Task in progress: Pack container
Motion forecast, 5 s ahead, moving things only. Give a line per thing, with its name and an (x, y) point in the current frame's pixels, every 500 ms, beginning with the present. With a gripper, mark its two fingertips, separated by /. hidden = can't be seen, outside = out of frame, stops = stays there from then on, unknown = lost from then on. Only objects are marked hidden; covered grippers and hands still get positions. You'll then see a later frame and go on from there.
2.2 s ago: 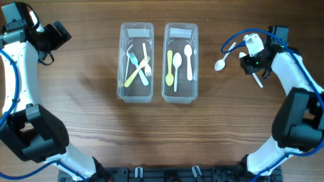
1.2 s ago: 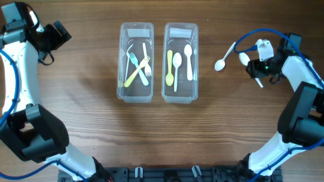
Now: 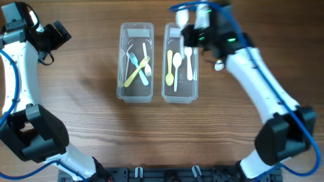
white plastic spoon: (182, 30) (183, 45) (183, 58) stops
white plastic spoon: (225, 58) (225, 58) (225, 58) (225, 59) (210, 45) (184, 39) (178, 63) stops
robot's right gripper: (182, 33)/(183, 33) (174, 40)/(183, 41) (228, 37)/(234, 42) (222, 57)/(227, 61) (225, 29)/(225, 29) (181, 48)/(182, 48) (201, 20)/(228, 23) (236, 12)/(270, 5) (236, 12)/(270, 4) (268, 3)/outside (247, 82)/(284, 78)

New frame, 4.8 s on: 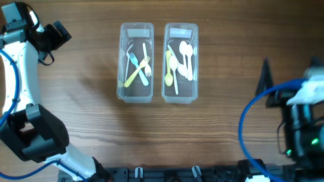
robot's left gripper: (48, 50)/(68, 35) (48, 50)/(68, 35) (48, 50)/(68, 35) (48, 50)/(68, 35) (48, 50)/(68, 35) (48, 50)/(68, 35) (32, 38)/(57, 23) (39, 97)/(73, 87) (69, 93)/(97, 89) (80, 98)/(106, 96) (80, 97)/(107, 98)
robot's right gripper: (264, 60)/(309, 57) (235, 92)/(266, 88) (232, 94)/(261, 91) stops

